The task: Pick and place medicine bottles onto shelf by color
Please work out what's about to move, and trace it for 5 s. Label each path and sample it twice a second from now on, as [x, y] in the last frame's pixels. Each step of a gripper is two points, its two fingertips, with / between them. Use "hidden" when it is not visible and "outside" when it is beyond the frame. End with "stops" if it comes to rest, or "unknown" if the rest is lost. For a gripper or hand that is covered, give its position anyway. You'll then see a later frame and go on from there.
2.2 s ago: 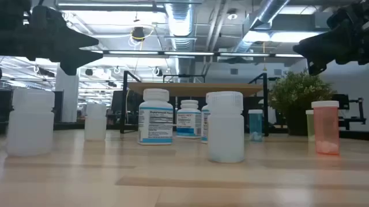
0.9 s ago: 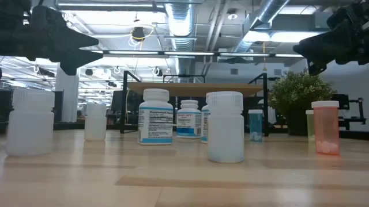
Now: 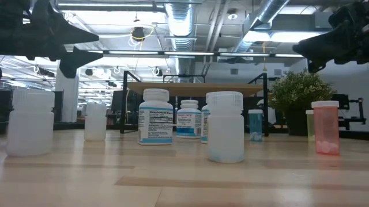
yellow pill vial: [314, 126] [314, 126] [314, 126] [314, 126] [314, 126] [314, 126] [314, 126] [314, 126] [314, 126] [313, 126] [287, 106]
robot's left gripper: [102, 56]/[98, 41] [103, 51]/[99, 32] [102, 53]/[101, 34] [103, 42]/[102, 27] [108, 53]/[110, 39] [108, 52]/[110, 39] [109, 45]/[110, 32] stops
robot's right gripper: [299, 45]/[293, 50] outside/[299, 7] outside/[300, 1] outside [302, 12]/[302, 32] [325, 57]/[317, 67] [339, 97]/[328, 101] [323, 121]/[314, 120] [318, 123]/[310, 122] [315, 120]/[311, 120] [291, 93]/[289, 95]

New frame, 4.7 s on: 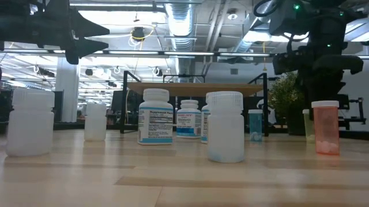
yellow pill vial: [312, 126] [270, 93] [237, 69] [237, 77] [237, 79] [236, 78] [234, 80] stops
robot's right gripper: [313, 120]/[310, 120] [263, 63]/[262, 66] [230, 62]/[231, 63] [237, 76]/[238, 77] [235, 76]/[236, 76] [235, 76]/[236, 76] [233, 80]/[234, 80] [228, 74]/[230, 75] [235, 34]/[238, 39] outside/[283, 7] [322, 14]/[326, 29]

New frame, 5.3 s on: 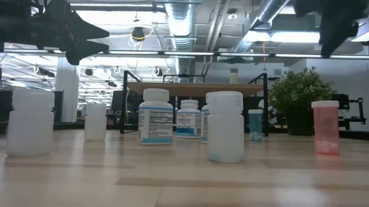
blue pill vial: [255, 125] [255, 125] [255, 125] [255, 125] [255, 125] [253, 118] [246, 98] [240, 80] [237, 66] [239, 68] [237, 77]
robot's right gripper: [320, 47]/[323, 59] [288, 101]/[289, 104] [261, 116]/[263, 117] [254, 113]/[255, 115] [254, 113]/[254, 114] [253, 113]/[253, 114] [248, 101]/[249, 103] [227, 47]/[229, 50] [233, 57]/[236, 59] [236, 60]/[238, 62] [234, 69]/[236, 70]

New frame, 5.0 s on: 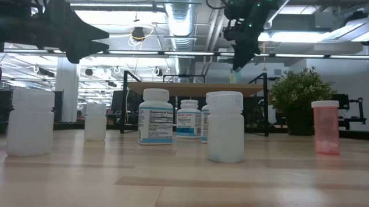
red pill vial: [326, 128] [326, 128] [326, 128] [326, 128] [326, 128] [326, 128] [326, 128] [326, 128] [326, 128] [326, 128] [318, 119]
robot's right gripper: [233, 69]/[235, 69] [233, 69]/[236, 70] [232, 68]/[237, 70] [235, 42]/[240, 46] [287, 13]/[289, 23] outside/[360, 35] outside outside/[348, 120] [337, 125]/[318, 128] [326, 123]/[310, 128] [324, 120]/[315, 124]

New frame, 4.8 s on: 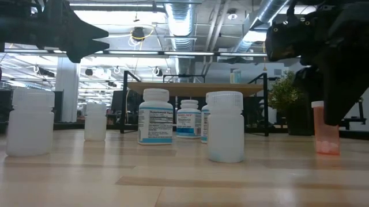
red pill vial: [326, 128] [304, 106] [233, 56] [218, 52] [224, 60] [214, 65] [218, 68] [221, 74] [222, 77] stops
robot's right gripper: [329, 124]/[316, 128] [298, 96]/[295, 100] [225, 43]/[227, 48] [211, 47]/[214, 50] [223, 58]/[225, 60] [213, 54]/[215, 56] [215, 63]/[216, 64] [219, 70]/[220, 71] [220, 70]/[221, 72] [219, 74]/[220, 75] [218, 73]/[220, 76]

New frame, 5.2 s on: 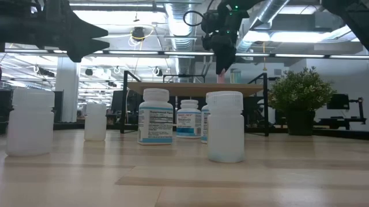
small white plastic bottle: [96, 122] [96, 122] [96, 122] [96, 122] [96, 122] [95, 122] [94, 122] [93, 122] [97, 115] [123, 79] [145, 49]
robot's left gripper: [110, 45]/[108, 35] [110, 45]/[108, 35] [110, 45]/[108, 34] [110, 43]/[107, 32] [108, 41]/[101, 28] [101, 67]/[86, 56] [102, 106]/[87, 105] [109, 124]/[94, 127] [101, 121]/[94, 120] [140, 49]/[140, 44] [147, 59]/[150, 57]
robot's right gripper: [218, 73]/[220, 76] [210, 59]/[213, 62] [232, 8]/[235, 19] outside/[295, 10] [305, 28]/[306, 47] [293, 44]/[295, 59] [296, 44]/[296, 59] [298, 45]/[299, 59] [304, 48]/[303, 62] stops

